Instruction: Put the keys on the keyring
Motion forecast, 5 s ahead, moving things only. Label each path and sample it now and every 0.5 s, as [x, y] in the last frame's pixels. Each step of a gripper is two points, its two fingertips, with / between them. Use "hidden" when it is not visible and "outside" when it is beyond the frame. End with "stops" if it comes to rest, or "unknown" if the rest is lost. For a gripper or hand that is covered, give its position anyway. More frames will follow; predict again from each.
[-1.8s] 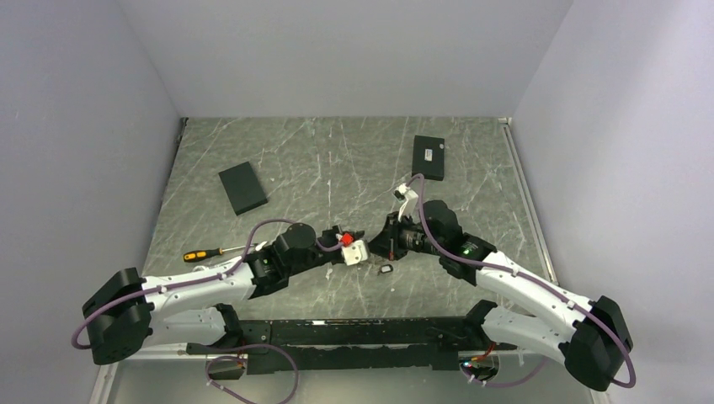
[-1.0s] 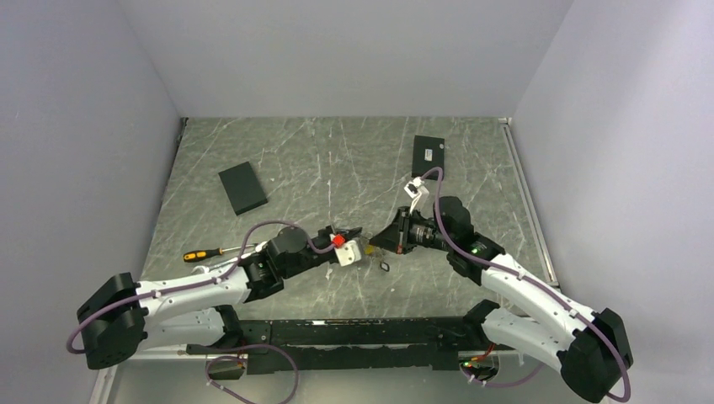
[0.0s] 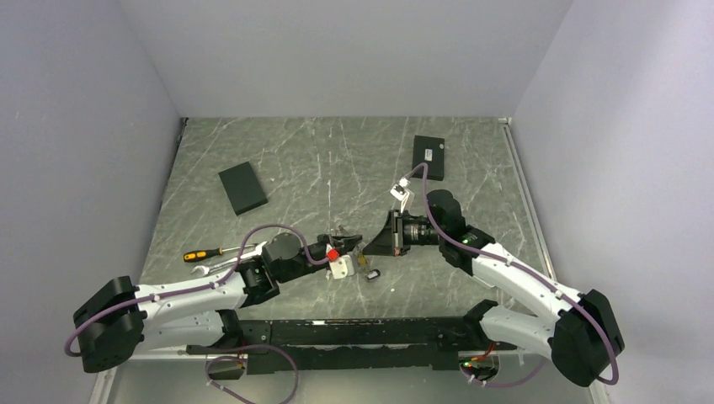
large metal keyring with tags: [350, 252] [349, 253] [342, 255] [338, 257] [338, 263] [338, 270] stops
yellow-tagged key: [363, 259] [366, 259] [365, 252] [361, 247] [353, 244] [350, 245] [353, 248] [355, 252] [353, 251] [353, 260] [353, 267]
robot's left gripper: [362, 237]/[362, 237] [358, 238]/[358, 238] [350, 237]/[350, 237] [344, 237]/[344, 237] [344, 241]/[344, 241] [346, 248]/[346, 248] [345, 243]/[345, 243] [345, 246]/[345, 246] stops
robot's right gripper: [364, 250]/[364, 250] [368, 249]/[368, 249] [371, 249]/[371, 249] [363, 246]/[363, 246] [355, 236]/[355, 236] [353, 243]/[353, 243] [357, 245]/[357, 245] [358, 245]/[358, 245] [357, 246]/[357, 246] [353, 260]/[353, 260] [353, 259]/[353, 259]

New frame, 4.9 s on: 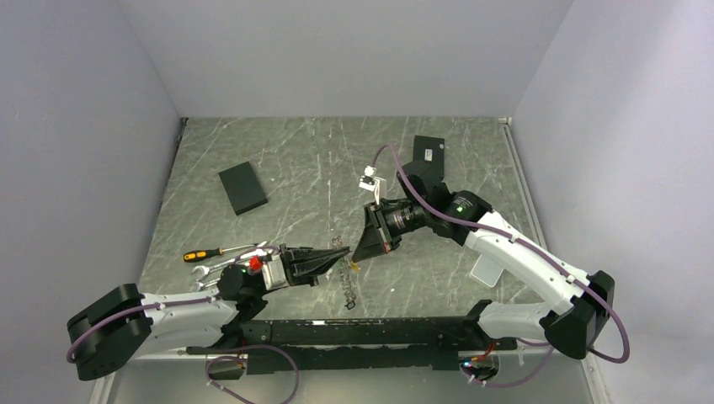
large metal keyring with tags: [344, 271] [341, 275] [340, 280] [342, 283] [342, 287] [337, 294] [336, 290] [338, 282] [339, 274] [340, 264] [345, 263]
yellow-tagged key: [354, 266] [350, 275] [348, 282] [352, 277] [356, 287] [353, 293] [343, 290] [337, 277] [343, 267] [347, 260] [349, 256]
robot's left gripper: [349, 250]/[349, 250] [349, 254]/[349, 254] [346, 258]/[346, 258] [348, 261]/[348, 261] [353, 267]/[353, 267] [355, 272]/[355, 272] [352, 268]/[352, 268] [350, 256]/[350, 256] [349, 249]/[349, 249] [351, 245]/[351, 245] [352, 243]/[352, 243]
robot's right gripper: [353, 259]/[353, 259] [351, 268]/[351, 268] [352, 270]/[352, 270] [354, 272]/[354, 272] [353, 282]/[353, 281] [354, 289]/[354, 288] [343, 294]/[343, 294] [338, 280]/[338, 280] [346, 277]/[347, 269] [351, 276]/[357, 255] [363, 263]/[371, 244]

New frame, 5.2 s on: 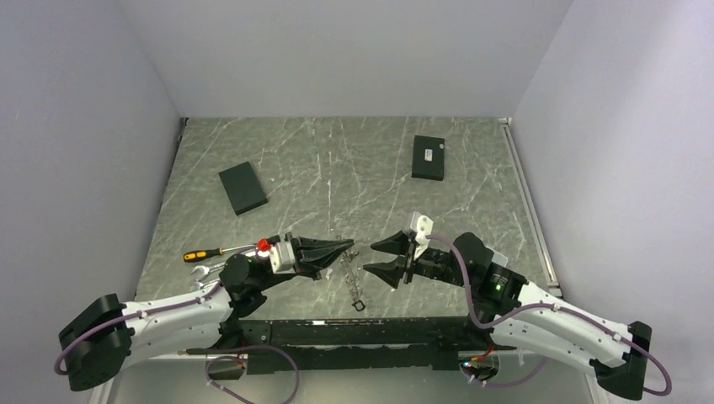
robot's left gripper: [353, 242]/[353, 242] [354, 238]/[354, 238] [356, 236]/[356, 236] [357, 236]/[357, 236] [357, 234]/[357, 234] [357, 234]/[357, 234] [357, 234]/[357, 234] [353, 233]/[353, 233] [347, 223]/[352, 235] [335, 223]/[342, 240] [336, 236]/[339, 244]
robot's right gripper: [363, 265]/[370, 246] [359, 255]/[366, 239] [354, 256]/[360, 243] [353, 253]/[359, 241] [351, 253]/[356, 242] [351, 249]/[356, 239] [350, 245]/[351, 244] [353, 243]/[353, 243] [355, 242]/[355, 241] [355, 237]/[356, 237] [357, 243]/[357, 242]

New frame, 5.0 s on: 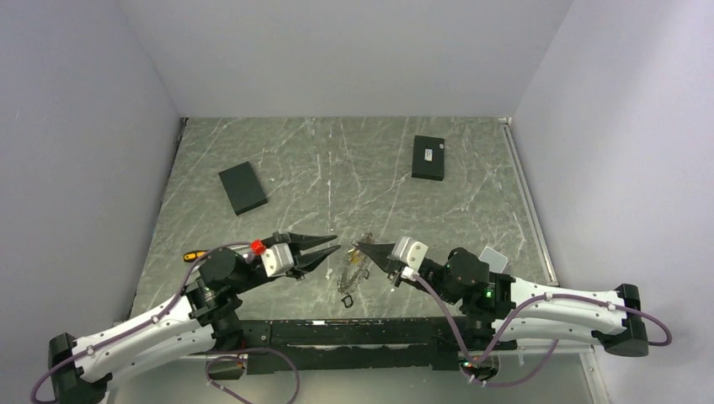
large metal keyring with tags: [355, 266] [349, 273] [350, 269] [347, 279] [348, 276] [348, 272] [348, 280] [350, 285] stops
yellow-tagged key: [354, 256] [350, 264] [353, 262] [347, 269] [347, 271] [348, 269] [352, 271] [352, 275] [349, 279] stops
robot's left gripper: [337, 237]/[340, 245] [345, 247]/[346, 251] [340, 253]/[342, 259] [342, 252]/[343, 257] [341, 253]/[343, 259] [347, 256]/[348, 259] [348, 260]/[348, 260] [347, 266]/[347, 266] stops
robot's right gripper: [356, 244]/[357, 244] [352, 256]/[352, 255] [353, 252]/[353, 251] [348, 258]/[348, 258] [346, 259]/[346, 258] [347, 257]/[347, 257] [348, 260]/[348, 259] [346, 263]/[348, 255] [347, 270]/[350, 255] [349, 267]/[349, 264] [346, 272]/[347, 268]

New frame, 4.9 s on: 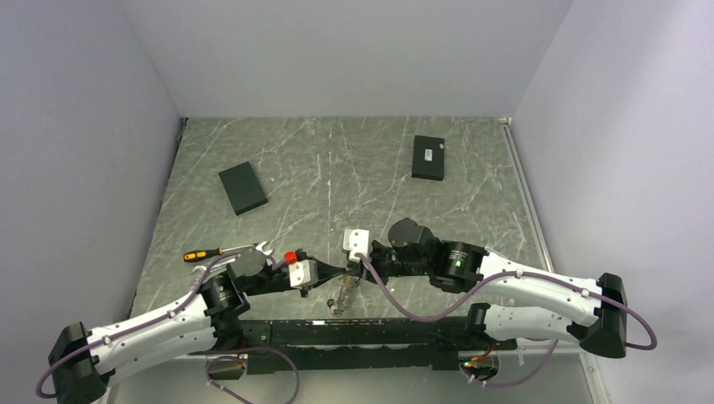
large metal keyring with tags: [347, 289] [346, 291] [347, 291] [348, 291] [351, 290] [346, 279] [345, 269] [342, 264] [339, 268] [340, 263] [343, 260]
yellow-tagged key: [348, 281] [351, 283] [352, 285] [353, 285] [353, 284] [349, 273] [347, 263] [345, 264] [346, 265] [344, 259] [344, 260]
robot's left gripper: [346, 271]/[346, 271] [341, 259]/[345, 281] [339, 258]/[342, 275] [348, 266]/[349, 275] [351, 273]/[351, 273] [347, 259]/[347, 259] [337, 250]/[338, 255] [328, 243]/[335, 261] [338, 238]/[343, 247] [335, 236]/[339, 247] [343, 242]/[345, 247]
robot's right gripper: [347, 272]/[347, 266] [347, 272]/[347, 271] [352, 274]/[352, 273] [351, 275]/[351, 275] [350, 271]/[350, 270] [343, 254]/[343, 253] [345, 245]/[345, 245] [346, 244]/[346, 244] [343, 248]/[343, 248] [342, 242]/[342, 241] [342, 242]/[342, 241]

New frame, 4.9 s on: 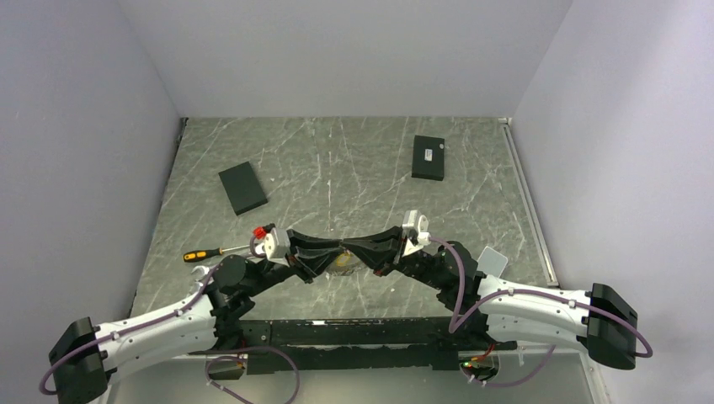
large metal keyring with tags: [343, 260] [345, 262] [346, 260] [348, 259] [346, 259] [349, 265] [344, 269] [344, 276] [344, 265] [343, 252] [345, 253]
robot's left gripper: [343, 242]/[345, 247] [338, 242]/[340, 250] [343, 240]/[344, 244] [341, 241]/[345, 249] [342, 245]/[342, 246] [342, 245]/[342, 245] [340, 250]/[340, 250] [341, 248]/[341, 248] [339, 244]/[339, 244] [328, 247]/[328, 247] [331, 249]/[331, 249]
robot's right gripper: [342, 241]/[342, 241] [342, 241]/[342, 241] [342, 240]/[342, 239] [341, 241]/[341, 241] [341, 242]/[341, 242] [339, 243]/[340, 241] [344, 257]/[354, 233] [342, 269]/[356, 239] [344, 264]/[345, 261] [353, 254]/[353, 253] [354, 257]/[355, 255]

